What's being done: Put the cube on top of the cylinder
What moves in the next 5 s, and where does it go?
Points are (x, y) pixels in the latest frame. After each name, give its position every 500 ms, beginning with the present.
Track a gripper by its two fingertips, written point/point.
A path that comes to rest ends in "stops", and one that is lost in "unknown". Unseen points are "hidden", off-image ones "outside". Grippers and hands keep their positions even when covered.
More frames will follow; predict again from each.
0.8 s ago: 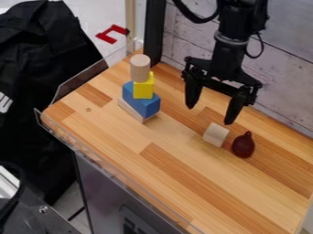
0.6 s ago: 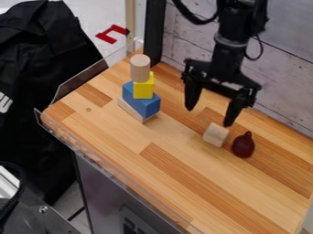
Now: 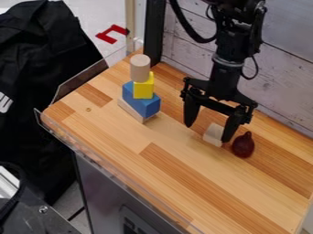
natural wooden cube: (216, 135) (215, 135) (212, 134) (210, 133) (197, 97) (181, 51) (156, 46) (134, 51) (138, 55) (139, 52) (135, 51)
black robot gripper: (188, 127)/(224, 142) (189, 133)/(224, 148) (192, 140)/(219, 152) (193, 144)/(215, 153) (179, 110)/(204, 118) (161, 68)/(191, 73) (137, 63)/(167, 67) (117, 68)/(147, 71) (121, 72)/(149, 75) (123, 68)/(151, 70) (120, 68)/(148, 70)

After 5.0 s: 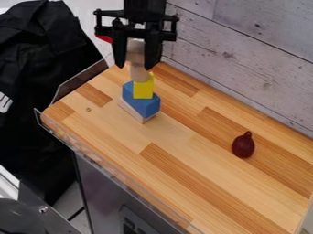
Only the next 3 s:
natural wooden cube: (135, 51) (137, 54) (139, 56) stops
black robot gripper: (120, 68)/(148, 70) (120, 70)/(151, 72) (122, 66)/(157, 70) (127, 55)/(168, 62) (159, 67)/(204, 80) (219, 107)/(262, 130) (221, 115)/(263, 136)

